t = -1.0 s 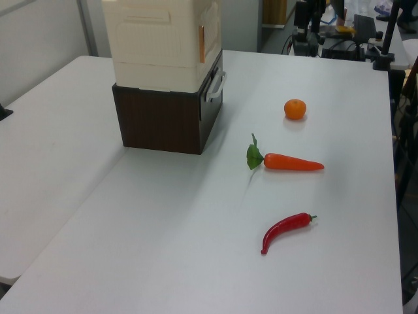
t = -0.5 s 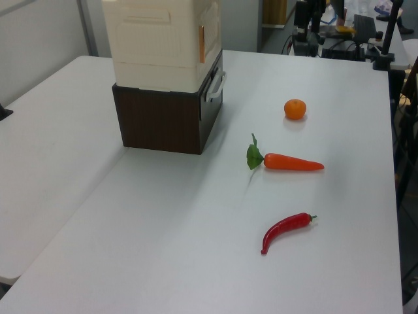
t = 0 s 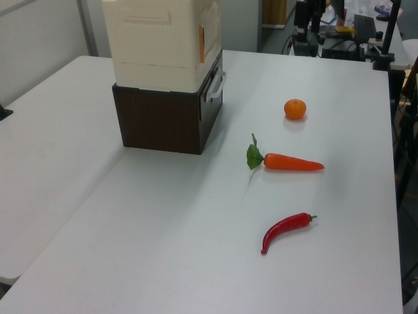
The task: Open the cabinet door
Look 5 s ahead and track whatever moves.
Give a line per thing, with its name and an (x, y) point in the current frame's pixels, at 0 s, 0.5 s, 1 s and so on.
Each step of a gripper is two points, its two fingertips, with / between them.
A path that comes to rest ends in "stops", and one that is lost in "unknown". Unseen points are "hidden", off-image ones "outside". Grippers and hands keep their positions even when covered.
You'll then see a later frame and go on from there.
cream cabinet door: (209, 28) (209, 28) (209, 28) (209, 28) (209, 28) (209, 28) (209, 28) (209, 28) (208, 28) (210, 28) (222, 29)
gripper: (315, 33)/(303, 43) (316, 32)/(303, 41) (316, 29)/(303, 38) (311, 34)/(299, 41) (300, 34)/(289, 40) (267, 25)/(255, 30) (230, 37)/(219, 44) (213, 38)/(205, 45) (203, 43)/(201, 45) (204, 43)/(202, 45) (230, 42)/(228, 43)

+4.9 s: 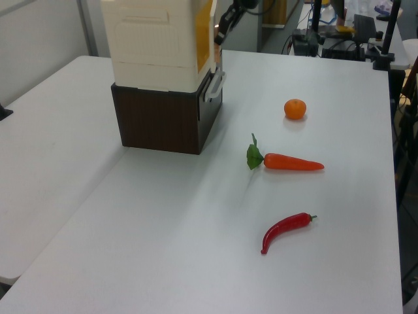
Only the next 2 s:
cream cabinet door: (216, 29) (235, 28) (248, 25) (255, 21) (257, 18)
gripper: (220, 43)/(218, 44) (262, 38)/(257, 42) (299, 34)/(287, 44) (315, 32)/(303, 43) (315, 34)/(303, 44)

